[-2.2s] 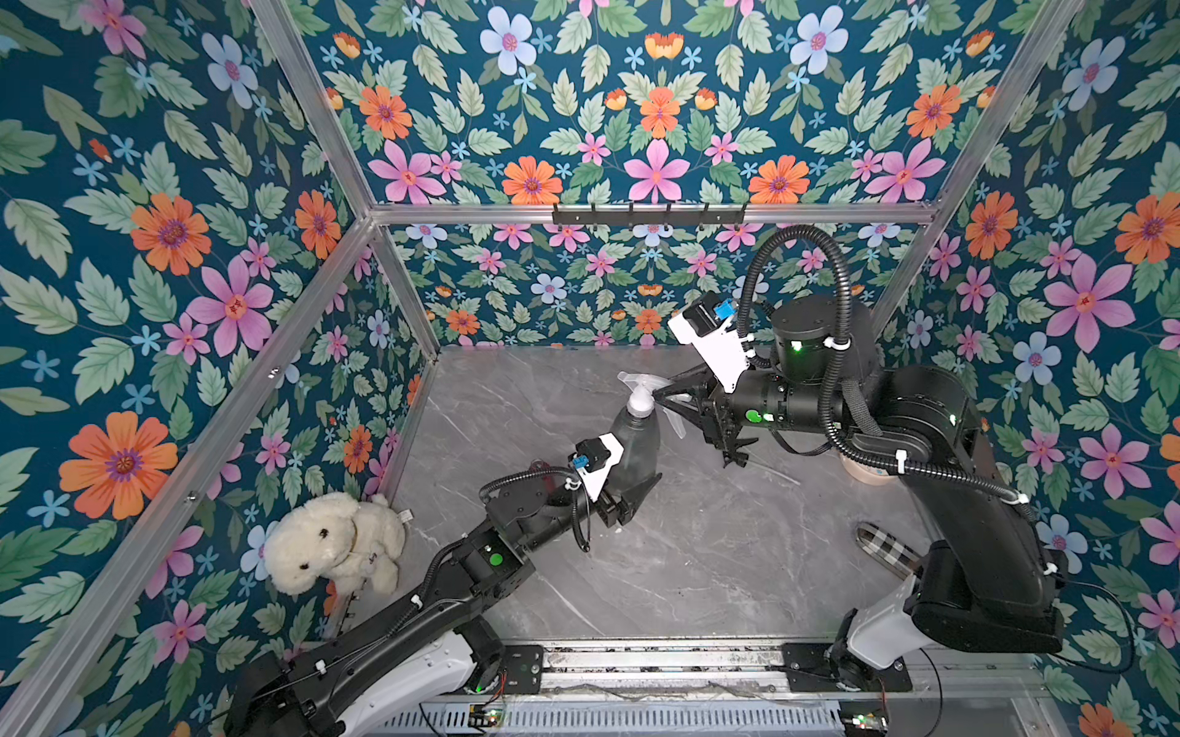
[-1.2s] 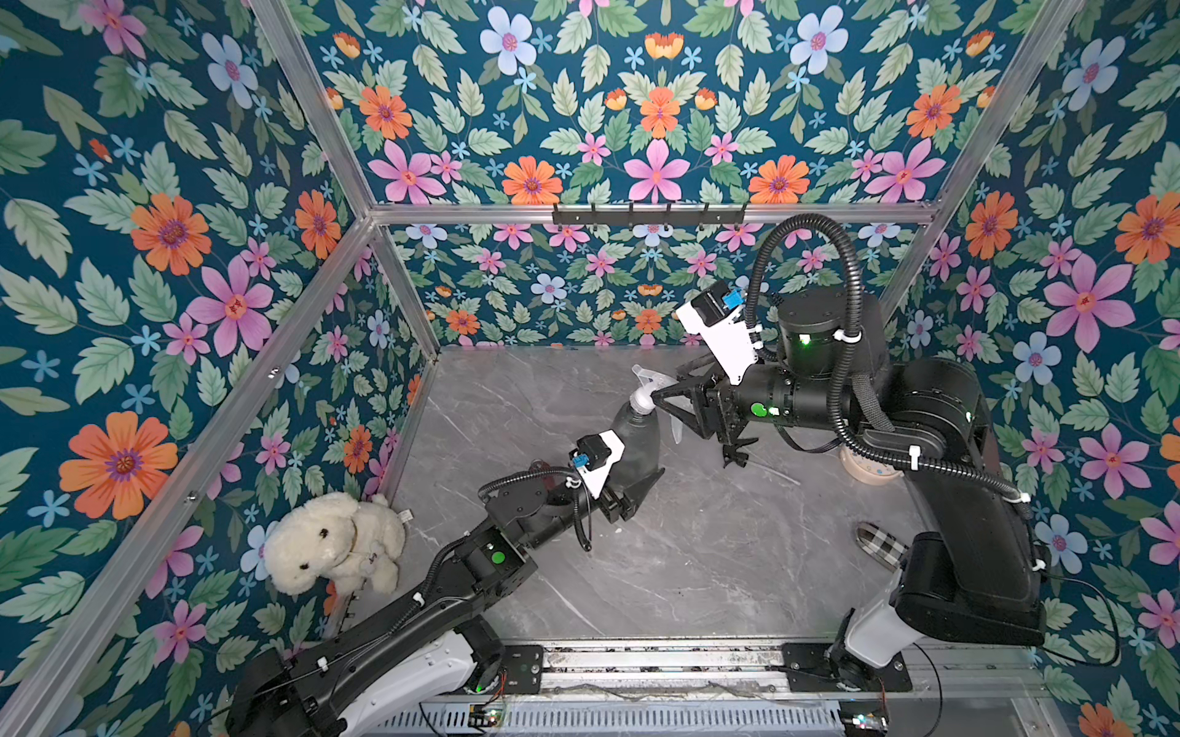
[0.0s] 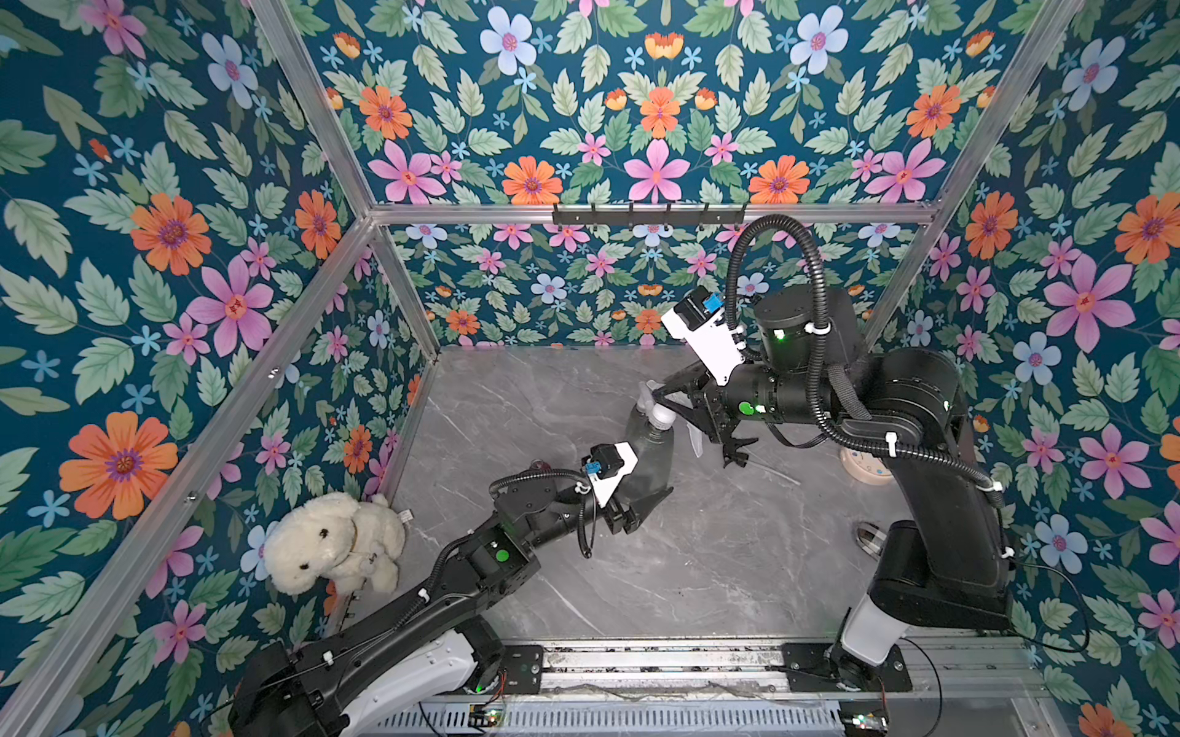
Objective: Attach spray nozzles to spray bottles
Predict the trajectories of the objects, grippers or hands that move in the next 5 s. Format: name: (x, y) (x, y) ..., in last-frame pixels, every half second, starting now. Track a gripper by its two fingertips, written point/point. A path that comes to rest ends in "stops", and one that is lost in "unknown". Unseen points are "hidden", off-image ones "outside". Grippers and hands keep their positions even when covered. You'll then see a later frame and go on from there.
right gripper: (655, 398)/(653, 391) (653, 399)/(652, 391) (651, 400)/(651, 392) (673, 398)/(700, 364) (677, 430)/(703, 385) (667, 409)/(682, 384) (662, 398)/(664, 387) (663, 400)/(664, 390) (663, 401)/(663, 394) (652, 398)/(652, 390) (648, 399)/(649, 392)

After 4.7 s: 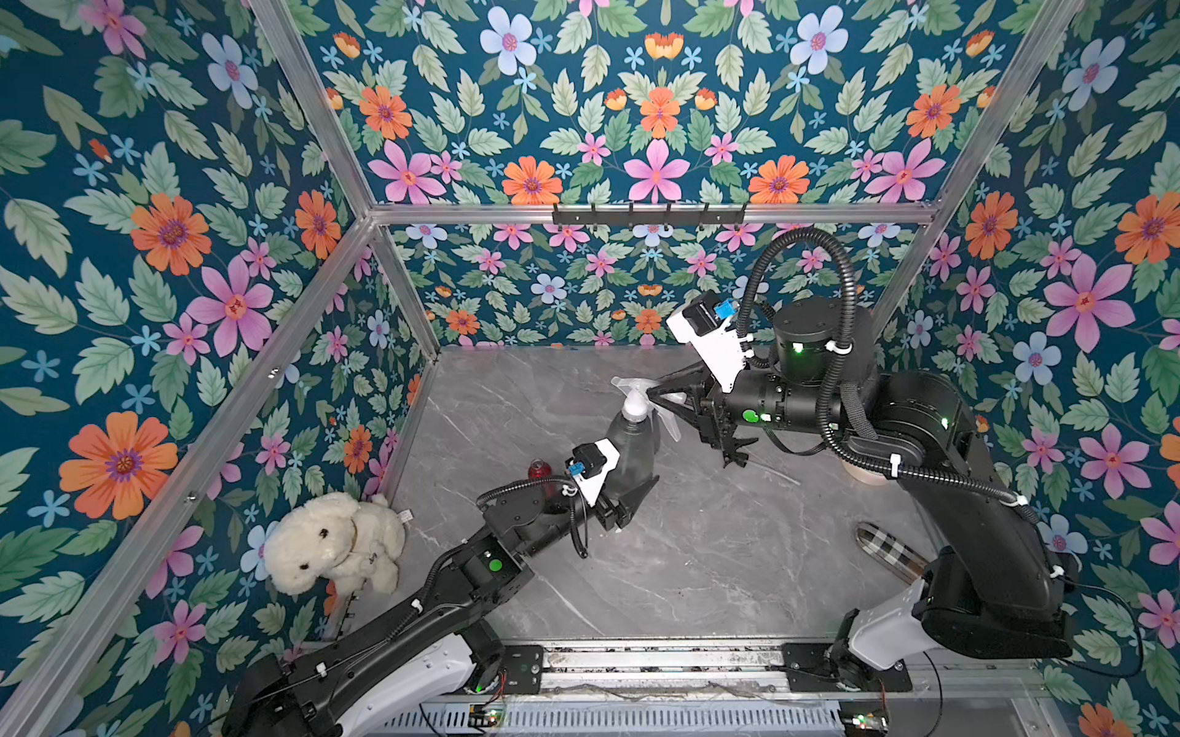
right gripper: (647, 396)/(647, 389) (649, 402)/(651, 394) (660, 415)/(682, 385) (667, 431)/(697, 389) (659, 413)/(676, 384) (658, 395)/(661, 386) (658, 397)/(658, 390) (657, 402)/(657, 395) (650, 412)/(653, 405) (645, 408)/(648, 401) (640, 405)/(642, 398)

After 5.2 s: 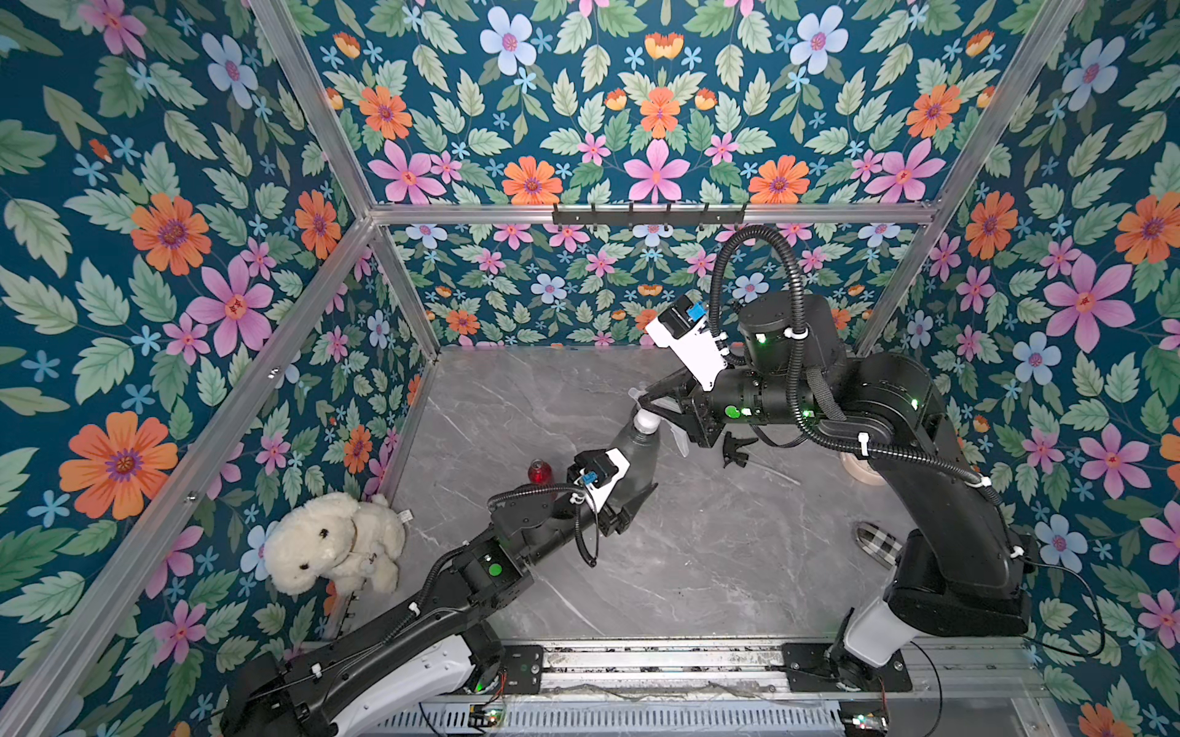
right gripper: (638, 404)/(640, 396) (641, 404)/(643, 396) (643, 403)/(645, 395) (638, 400)/(640, 392) (632, 399)/(634, 391) (634, 403)/(637, 395) (638, 398)/(656, 379) (676, 400)/(706, 368) (685, 424)/(712, 386) (667, 433)/(686, 399) (655, 427)/(666, 404)

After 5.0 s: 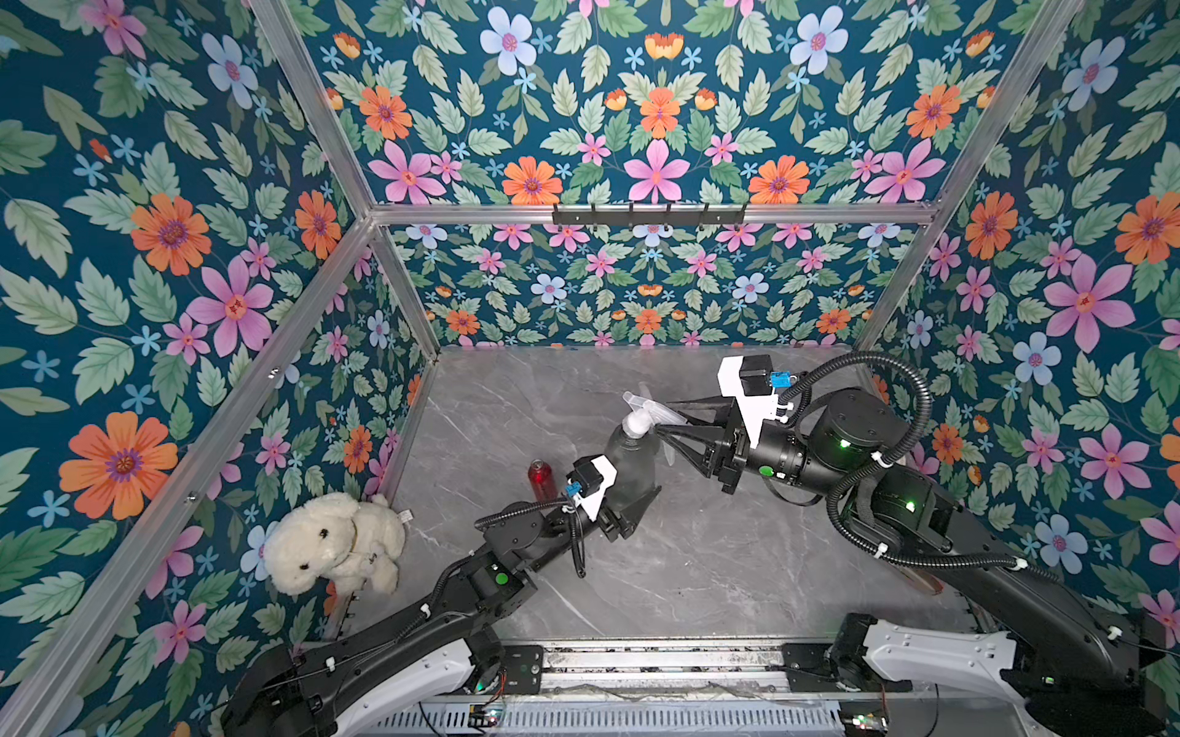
left gripper: (608, 464)/(662, 486) (612, 468)/(664, 491) (614, 474)/(664, 501) (613, 475)/(662, 503) (611, 471)/(662, 495) (606, 463)/(657, 486) (601, 455)/(651, 476) (595, 444)/(644, 467) (596, 444)/(645, 466) (600, 448)/(651, 469) (605, 454)/(657, 475)
right gripper: (655, 427)/(666, 404) (659, 418)/(663, 407) (660, 418)/(662, 410) (656, 418)/(657, 411) (653, 417)/(655, 409) (649, 410)/(651, 404) (644, 403)/(646, 397) (641, 418)/(653, 398) (643, 423)/(658, 401) (647, 412)/(654, 400) (652, 413)/(654, 405)

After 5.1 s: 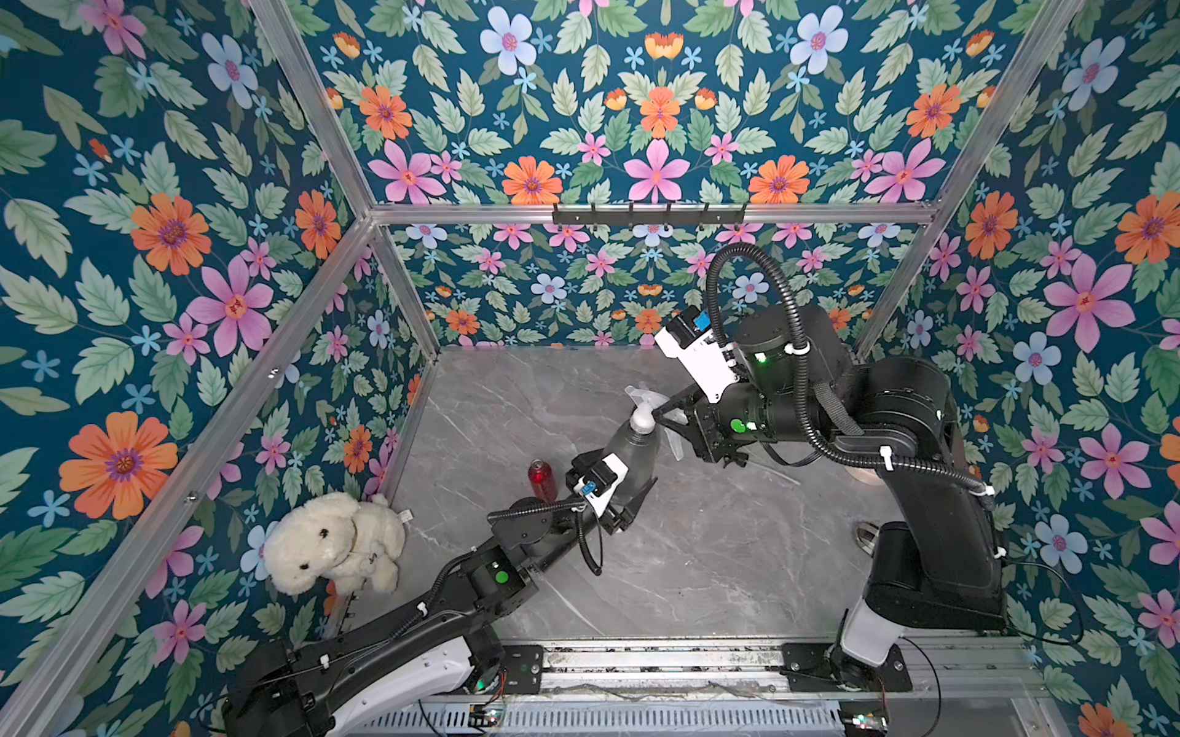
translucent white spray nozzle: (656, 409) (662, 416) (664, 416) (664, 411) (656, 415) (656, 416) (658, 413) (658, 409) (638, 392) stops
right gripper: (653, 415)/(655, 407) (645, 427)/(653, 418) (638, 426)/(671, 394) (697, 439)/(726, 398) (671, 455)/(693, 415) (660, 435)/(671, 411) (664, 416)/(666, 405) (658, 411)/(660, 404) (636, 394)/(640, 389) (632, 391)/(636, 385) (631, 385)/(636, 380)

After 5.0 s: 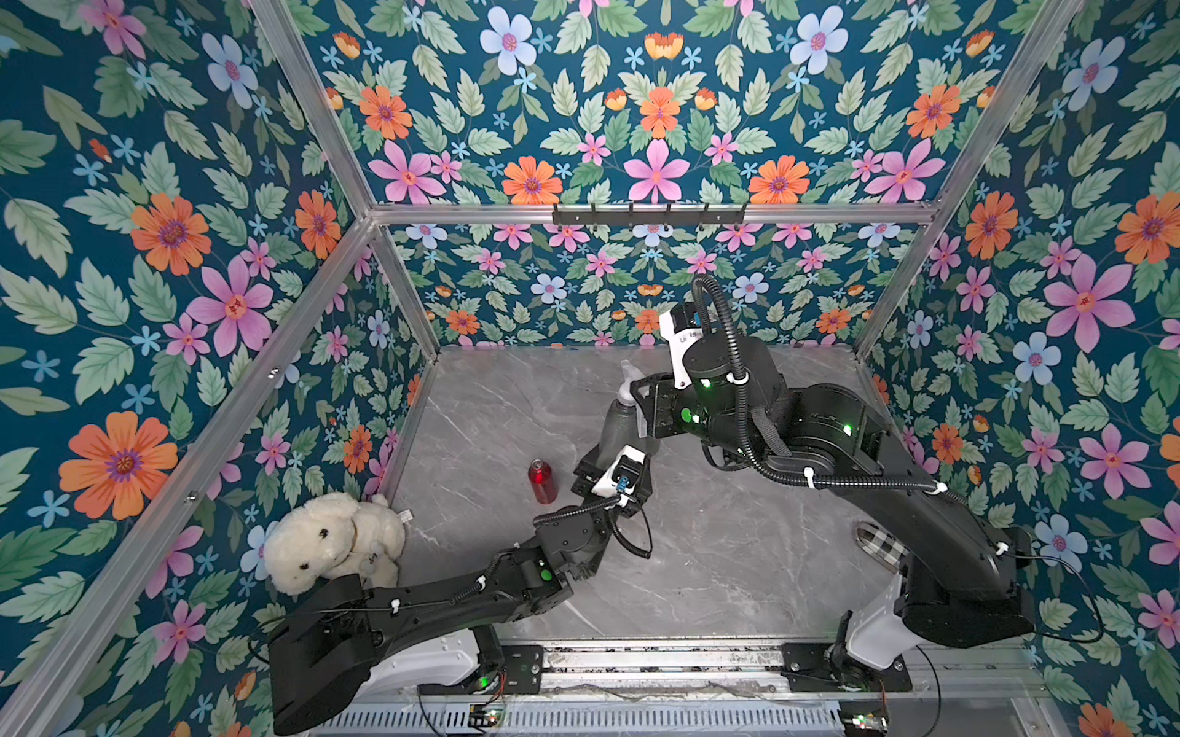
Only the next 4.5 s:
smoky grey spray bottle: (619, 450) (629, 451) (627, 444) (640, 461) (654, 480) (662, 490) (657, 489) (651, 482) stops
translucent white spray nozzle: (636, 383) (643, 378) (623, 376) (644, 389) (662, 402) (669, 411) (669, 409) (671, 399) (669, 392) (662, 392)
left gripper: (596, 450)/(647, 466) (605, 450)/(656, 468) (603, 440)/(658, 455) (617, 452)/(671, 479) (632, 468)/(683, 500) (640, 480)/(689, 514) (635, 482)/(684, 514) (629, 475)/(680, 504) stops
right gripper: (631, 385)/(636, 380) (616, 405)/(642, 391) (631, 402)/(645, 391) (665, 416)/(673, 395) (674, 425)/(690, 394) (671, 424)/(689, 402) (671, 423)/(689, 404) (671, 416)/(688, 396) (671, 410)/(687, 391) (662, 407)/(677, 391)

